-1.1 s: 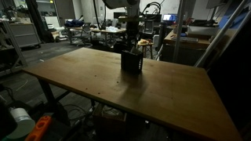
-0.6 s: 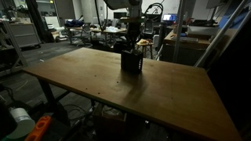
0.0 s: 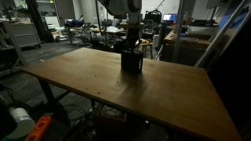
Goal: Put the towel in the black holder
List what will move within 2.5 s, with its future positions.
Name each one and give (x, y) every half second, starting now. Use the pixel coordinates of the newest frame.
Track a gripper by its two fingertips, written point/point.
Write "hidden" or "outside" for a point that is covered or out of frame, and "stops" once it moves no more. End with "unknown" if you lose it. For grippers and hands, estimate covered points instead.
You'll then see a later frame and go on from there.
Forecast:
gripper: (133, 54)/(132, 54) (133, 58)/(132, 58) (137, 50)/(130, 49) (140, 42)/(127, 42) stops

